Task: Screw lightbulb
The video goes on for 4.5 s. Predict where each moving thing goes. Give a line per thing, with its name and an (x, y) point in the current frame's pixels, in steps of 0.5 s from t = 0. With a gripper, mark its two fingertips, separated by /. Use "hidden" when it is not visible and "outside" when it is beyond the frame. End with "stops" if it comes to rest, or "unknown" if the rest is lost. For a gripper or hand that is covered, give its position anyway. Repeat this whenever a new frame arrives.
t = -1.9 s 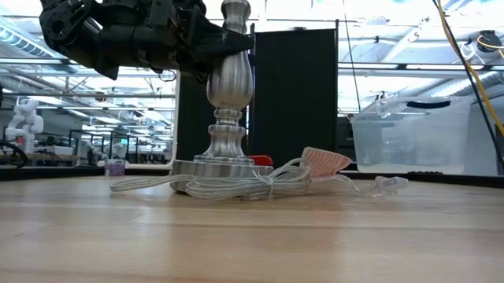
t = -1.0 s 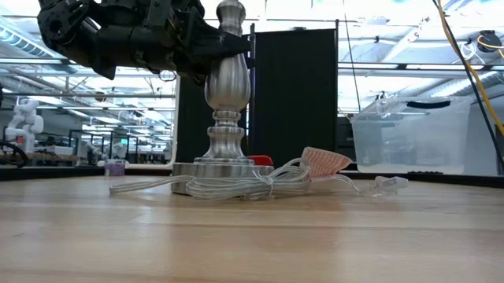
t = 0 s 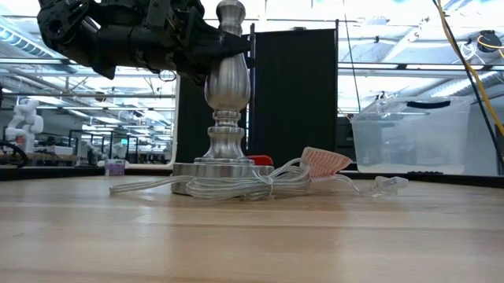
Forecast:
left gripper: (250, 46)/(253, 62) (250, 46)/(253, 62) (253, 52)/(252, 65) (255, 56)/(251, 67) (255, 57)/(250, 68) (255, 57)/(250, 68) (253, 53)/(250, 66) (250, 45)/(252, 61) (250, 39)/(253, 58) (249, 38)/(253, 57)

